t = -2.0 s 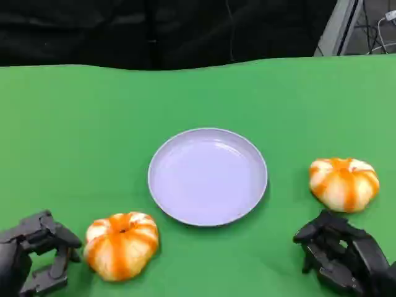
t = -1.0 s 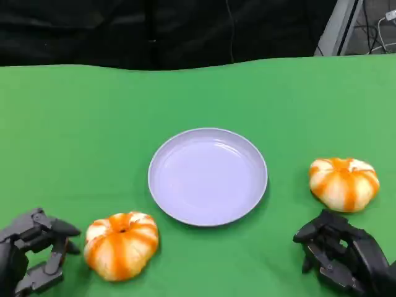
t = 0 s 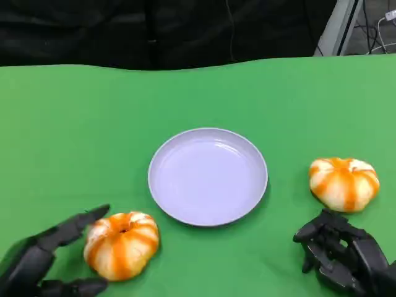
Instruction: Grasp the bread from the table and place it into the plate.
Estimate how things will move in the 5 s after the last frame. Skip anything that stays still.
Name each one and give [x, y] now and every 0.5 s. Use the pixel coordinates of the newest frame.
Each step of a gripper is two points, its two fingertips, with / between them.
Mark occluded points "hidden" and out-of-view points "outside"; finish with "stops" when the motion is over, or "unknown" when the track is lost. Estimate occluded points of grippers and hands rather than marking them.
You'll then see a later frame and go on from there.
orange-striped bread bun: [121, 246] [123, 244] [126, 242] [126, 241] [125, 239] [123, 237] [124, 229] [126, 218] [126, 202] [141, 184] [171, 173]
left gripper: [107, 284]/[110, 206] [130, 286]/[135, 213] [141, 278]/[146, 214] [139, 272]/[147, 217] [134, 267]/[147, 221] [130, 262]/[146, 225] [130, 255]/[146, 220] [132, 247]/[146, 212] [132, 232]/[145, 196] [145, 215]/[160, 180] [175, 203]/[190, 169]

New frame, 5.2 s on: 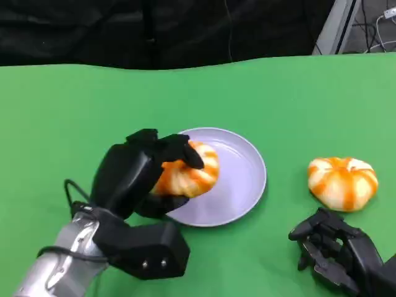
orange-striped bread bun: [184, 171] [204, 171] [213, 172] [210, 176] [207, 179] [204, 183] stops
left gripper: [189, 199]/[203, 166] [206, 199]/[220, 168] [211, 197]/[230, 167] [214, 186]/[229, 150] [217, 176]/[228, 133] [220, 166]/[227, 116] [189, 143]/[204, 99] [150, 157]/[164, 113] [114, 195]/[123, 146] [94, 204]/[96, 158] [77, 206]/[80, 164]
right gripper: [304, 243]/[289, 237] [300, 244]/[285, 239] [299, 244]/[284, 238] [299, 244]/[284, 238] [298, 244]/[284, 238] [298, 244]/[283, 238] [298, 244]/[283, 238] [299, 245]/[284, 239] [299, 248]/[284, 243] [300, 250]/[284, 245] [300, 251]/[284, 246]

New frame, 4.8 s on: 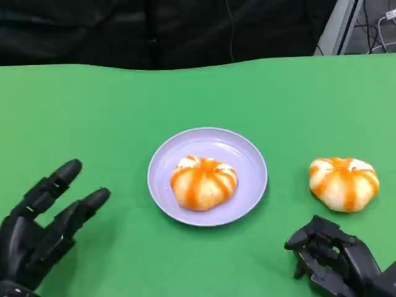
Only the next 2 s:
left gripper: [82, 205]/[80, 162] [69, 207]/[81, 168] [55, 207]/[70, 194] [49, 208]/[59, 203] [50, 210]/[60, 205]

